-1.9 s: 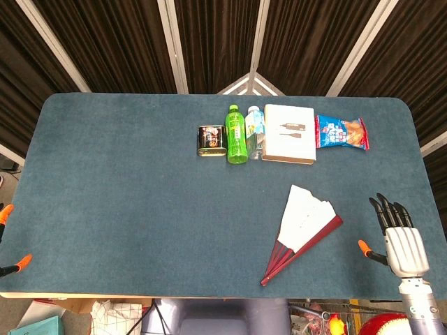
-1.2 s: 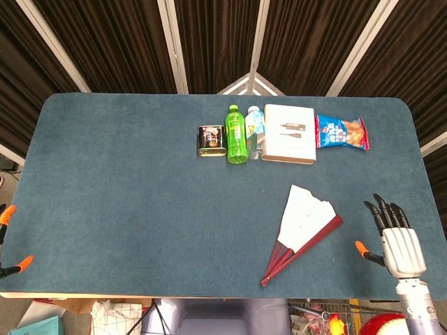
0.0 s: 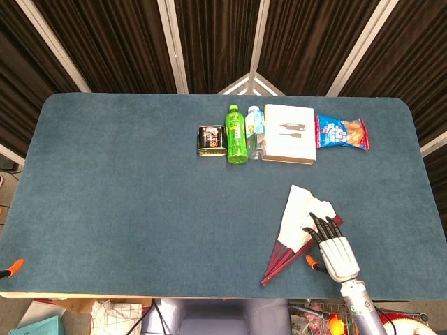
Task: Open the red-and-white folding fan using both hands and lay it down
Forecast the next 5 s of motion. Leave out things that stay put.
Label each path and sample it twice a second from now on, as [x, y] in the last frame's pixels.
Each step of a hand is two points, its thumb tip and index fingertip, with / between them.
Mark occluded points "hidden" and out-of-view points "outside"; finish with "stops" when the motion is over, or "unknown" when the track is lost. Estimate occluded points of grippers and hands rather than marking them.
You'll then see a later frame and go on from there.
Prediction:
red-and-white folding fan: [301, 227] [301, 227] [301, 227] [301, 227] [301, 226] [305, 221] [309, 219] [311, 216] [303, 199] [281, 179] [249, 172]
left robot hand: [23, 259]/[1, 209] [24, 260]/[2, 210] [25, 260]/[4, 211] [26, 260]/[5, 211] [26, 260]/[5, 210] [27, 261]/[7, 211] [27, 262]/[8, 211] [31, 260]/[14, 209] [43, 254]/[31, 204] [57, 245]/[46, 196] [78, 235]/[67, 187]
right robot hand: [307, 255]/[303, 229] [309, 254]/[306, 230] [312, 256]/[308, 234] [308, 256]/[306, 239] [304, 253]/[305, 242] [310, 241]/[310, 234] [311, 238]/[312, 232] [307, 228]/[308, 223] [297, 207]/[298, 201] [276, 184]/[277, 178] [247, 174]/[248, 167]

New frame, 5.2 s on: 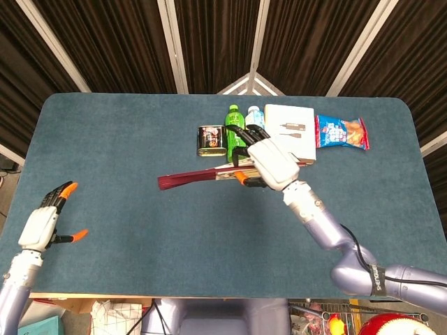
red-and-white folding fan: [236, 172] [207, 183] [189, 197] [187, 200] [193, 199] [193, 201] [195, 202] [197, 202] [206, 188] [209, 175] [212, 168]
left robot hand: [87, 230]/[77, 184] [110, 227]/[101, 178] [128, 221]/[117, 173] [159, 218]/[151, 172] [182, 222]/[178, 178] [202, 216]/[194, 181] [205, 212]/[206, 191] [201, 211]/[198, 196] [177, 203]/[178, 192] [147, 194]/[150, 183] [126, 188]/[130, 177]
right robot hand: [235, 172]/[236, 166] [207, 185]/[207, 179] [190, 199]/[190, 193] [187, 201]/[188, 195] [193, 200]/[194, 195] [193, 202]/[194, 197] [197, 202]/[198, 196] [204, 197]/[205, 192] [226, 184]/[226, 178] [254, 167]/[255, 162] [270, 171]/[271, 165]

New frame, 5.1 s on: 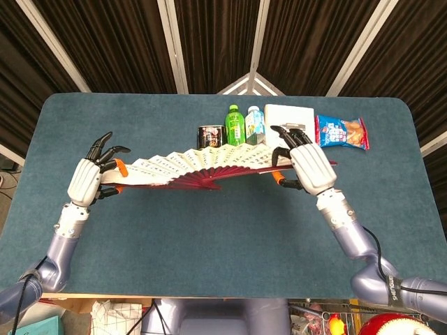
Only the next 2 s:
red-and-white folding fan: [213, 166] [205, 170] [196, 181] [191, 187] [192, 191]
left robot hand: [122, 186]/[126, 176] [118, 191]/[122, 180] [119, 196]/[127, 169] [108, 202]/[118, 160] [79, 215]/[90, 170]
right robot hand: [273, 172]/[274, 166] [277, 186]/[278, 180] [296, 195]/[287, 157] [308, 194]/[298, 152] [311, 194]/[305, 152]

